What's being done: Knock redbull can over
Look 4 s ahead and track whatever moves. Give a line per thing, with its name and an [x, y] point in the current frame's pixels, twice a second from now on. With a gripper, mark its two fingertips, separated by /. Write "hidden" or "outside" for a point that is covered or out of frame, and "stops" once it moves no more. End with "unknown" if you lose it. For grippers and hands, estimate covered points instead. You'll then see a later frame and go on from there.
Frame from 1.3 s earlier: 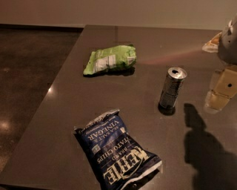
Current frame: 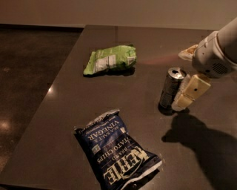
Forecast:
silver and blue Red Bull can: [172, 88] [172, 88] [172, 88] [171, 87] [171, 87] [171, 86] [169, 87] [166, 89] [160, 93]
robot gripper: [176, 108]/[179, 55] [167, 102]/[173, 59] [163, 93]/[168, 64] [161, 86]/[164, 69] [158, 87]/[161, 72] [156, 87]/[158, 75] [153, 90]/[155, 79] [150, 93]/[152, 82] [149, 101]/[152, 75]

